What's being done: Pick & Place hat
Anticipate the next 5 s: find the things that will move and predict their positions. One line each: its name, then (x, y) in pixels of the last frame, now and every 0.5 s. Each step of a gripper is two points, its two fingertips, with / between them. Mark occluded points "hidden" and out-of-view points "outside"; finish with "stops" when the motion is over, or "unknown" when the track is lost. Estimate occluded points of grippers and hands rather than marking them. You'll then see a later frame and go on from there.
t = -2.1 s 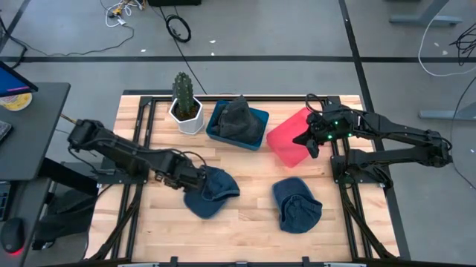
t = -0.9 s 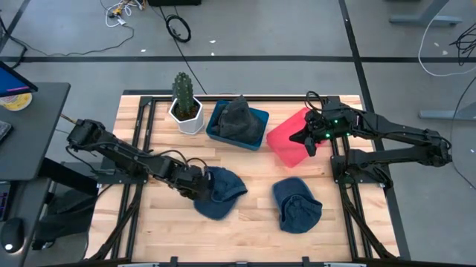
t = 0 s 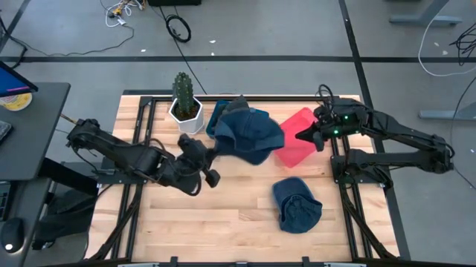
blue denim cap: (249, 136) (266, 141) (265, 151) (265, 161) (268, 165) (269, 165) (266, 163) (266, 159) (277, 145) (274, 139) (275, 138)
robot's left gripper: (220, 150)/(221, 150) (235, 138)/(235, 139) (240, 144)/(240, 145) (243, 135)/(244, 136) (255, 131)/(255, 132) (259, 135)/(259, 136) (258, 130)/(259, 135) (257, 121)/(260, 131) (257, 128)/(260, 138) stops
robot's right gripper: (295, 137)/(296, 136) (293, 144)/(292, 144) (292, 139)/(287, 141) (293, 132)/(278, 141) (298, 132)/(281, 141) (292, 134)/(285, 138) (288, 135)/(288, 135) (292, 128)/(292, 128) (305, 116)/(305, 116) (303, 118)/(303, 118) (300, 125)/(300, 125)

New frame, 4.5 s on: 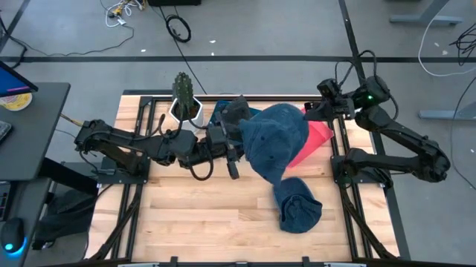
blue denim cap: (274, 139) (275, 138) (277, 136) (278, 132) (278, 132) (278, 131) (280, 125) (284, 124) (294, 123) (303, 122) (306, 125)
robot's left gripper: (256, 131)/(259, 140) (256, 131)/(259, 140) (256, 132)/(259, 141) (266, 120)/(269, 129) (252, 112)/(263, 127) (225, 113)/(237, 125) (228, 140)/(237, 145) (246, 140)/(246, 141) (246, 146)/(246, 146) (246, 146)/(246, 146) (248, 142)/(248, 142)
robot's right gripper: (303, 118)/(303, 118) (300, 125)/(300, 125) (305, 119)/(305, 119) (303, 117)/(303, 117) (305, 119)/(305, 119) (312, 116)/(312, 116) (314, 110)/(314, 110) (315, 110)/(315, 110) (310, 111)/(310, 111) (317, 118)/(317, 118) (321, 116)/(321, 116)

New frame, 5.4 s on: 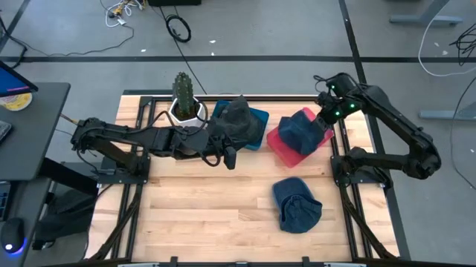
blue denim cap: (300, 133) (297, 136) (308, 132) (311, 135) (306, 135) (296, 137) (292, 138) (297, 135) (299, 135) (298, 137) (294, 143)
red plastic bin: (300, 137) (299, 143) (298, 145) (298, 145) (297, 145) (294, 145) (294, 145) (294, 145) (294, 145) (293, 146) (291, 149)
robot's left gripper: (248, 142)/(248, 142) (248, 141)/(248, 141) (248, 136)/(248, 136) stops
robot's right gripper: (311, 125)/(311, 125) (309, 126)/(309, 126) (323, 119)/(323, 119) (322, 125)/(322, 125) (314, 122)/(314, 122) (303, 120)/(303, 120) (304, 131)/(304, 131) (309, 125)/(309, 125) (319, 129)/(319, 129) (316, 130)/(316, 130) (307, 136)/(307, 136)

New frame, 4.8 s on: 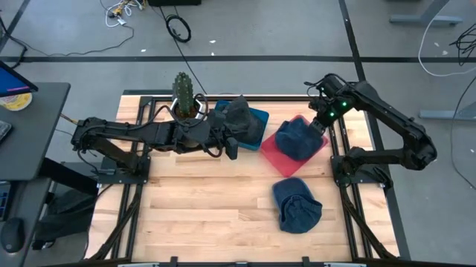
blue denim cap: (298, 139) (288, 150) (285, 155) stops
red plastic bin: (293, 146) (287, 154) (285, 157) stops
robot's left gripper: (247, 132)/(247, 132) (247, 132)/(247, 132) (247, 132)/(247, 132) (247, 132)/(247, 132) (247, 131)/(247, 131) (258, 163)/(263, 163) (268, 195)/(274, 192) (273, 179)/(278, 180) (256, 151)/(261, 152) (253, 138)/(259, 140) (254, 137)/(259, 139)
robot's right gripper: (310, 131)/(310, 131) (300, 143)/(300, 143) (300, 143)/(301, 142) (304, 135)/(311, 130) (315, 134)/(315, 133) (320, 133)/(320, 133) (317, 128)/(317, 127) (325, 147)/(325, 146) (321, 168)/(325, 165) (309, 175)/(313, 171) (306, 189)/(311, 182)

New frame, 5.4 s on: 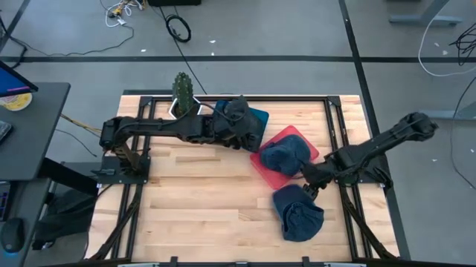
blue denim cap: (298, 213) (300, 214) (304, 215) (306, 204) (311, 152) (333, 98) (314, 100) (292, 99) (274, 94) (266, 84) (263, 82)
robot's left gripper: (254, 141)/(259, 142) (250, 136)/(255, 138) (249, 139)/(255, 141) (250, 139)/(255, 142) (265, 137)/(268, 144) (267, 126)/(270, 137) (262, 112)/(267, 123) (238, 107)/(244, 117) (227, 112)/(232, 120) (217, 117)/(218, 118) (219, 115)/(220, 117)
robot's right gripper: (304, 195)/(309, 188) (306, 199)/(309, 195) (310, 202)/(311, 202) (316, 190)/(316, 190) (327, 143)/(326, 142) (349, 95)/(349, 95) (333, 95)/(333, 95) (321, 90)/(321, 89) (294, 88)/(294, 88) (285, 79)/(285, 79) (284, 78)/(284, 77)

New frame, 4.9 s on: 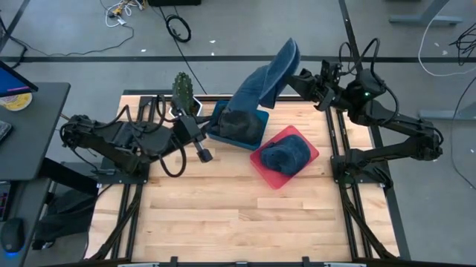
blue denim cap: (263, 82) (263, 82) (263, 82) (262, 84) (259, 105) (219, 96) (218, 98) (230, 106) (240, 112) (243, 110) (258, 99)
robot's left gripper: (219, 115)/(220, 116) (222, 110)/(227, 120) (233, 95)/(242, 111) (233, 92)/(239, 101) (231, 91)/(232, 92) (217, 80)/(218, 81) (224, 94)/(224, 95) (225, 92)/(226, 93) (225, 93)/(226, 94) (224, 92)/(233, 102) (204, 99)/(217, 114)
robot's right gripper: (284, 77)/(284, 77) (284, 78)/(283, 77) (284, 78)/(284, 78) (284, 79)/(284, 79) (281, 95)/(278, 91) (282, 118)/(281, 116) (283, 107)/(280, 107) (278, 102)/(270, 106) (273, 103)/(263, 108) (269, 105)/(268, 105) (285, 96)/(284, 96)

